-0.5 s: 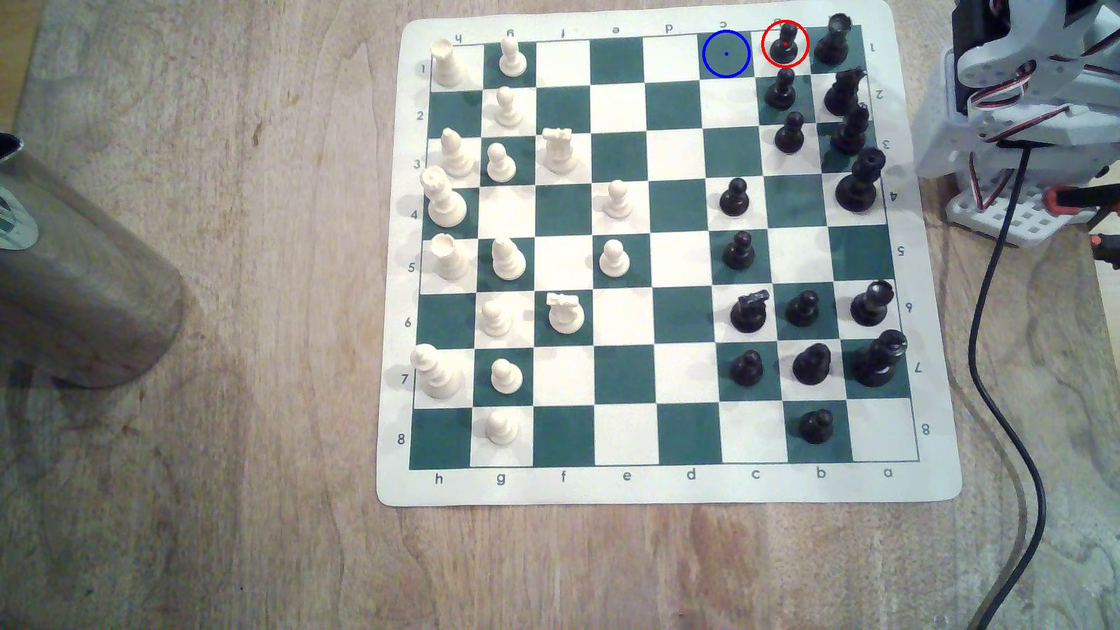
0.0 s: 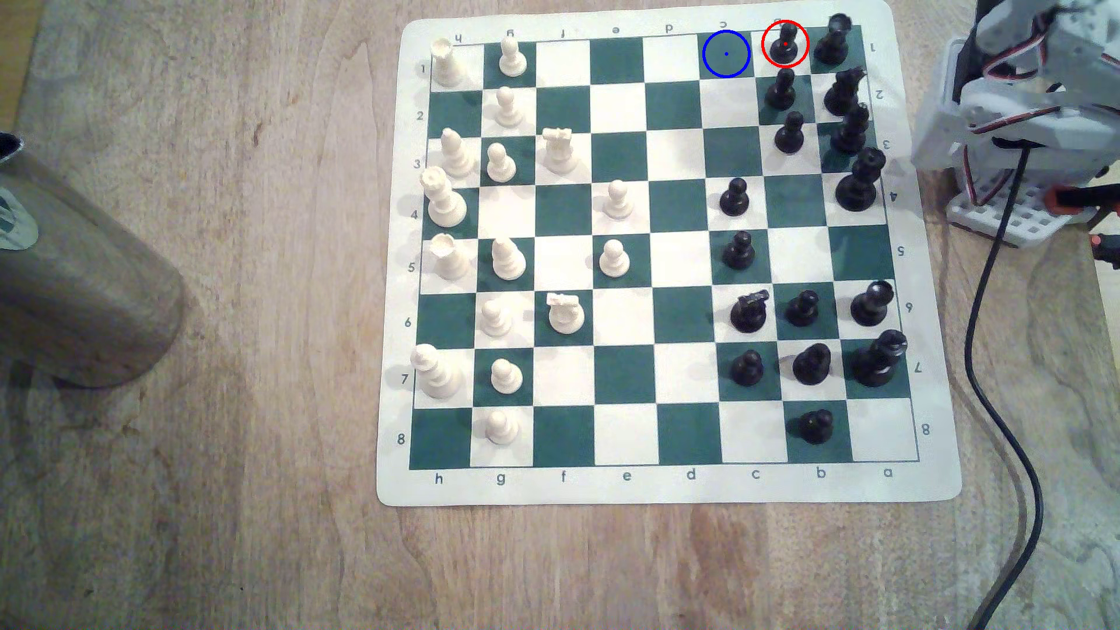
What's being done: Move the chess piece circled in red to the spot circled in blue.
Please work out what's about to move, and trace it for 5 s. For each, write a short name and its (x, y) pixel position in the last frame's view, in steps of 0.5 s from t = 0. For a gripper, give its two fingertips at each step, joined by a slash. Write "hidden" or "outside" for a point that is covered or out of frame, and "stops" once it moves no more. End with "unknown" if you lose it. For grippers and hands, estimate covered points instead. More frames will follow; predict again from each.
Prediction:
black pawn: (784, 44) (784, 44) (784, 44) (784, 44) (784, 44) (784, 44) (784, 44) (786, 44) (787, 44) (784, 30) (737, 30)
gripper: outside outside outside outside outside/(791, 18) (793, 2)/(772, 25) (789, 8)/(770, 28) (784, 16)/(769, 32) (783, 13)/(777, 20) (781, 3)/(775, 9) (733, 1)/(728, 8)

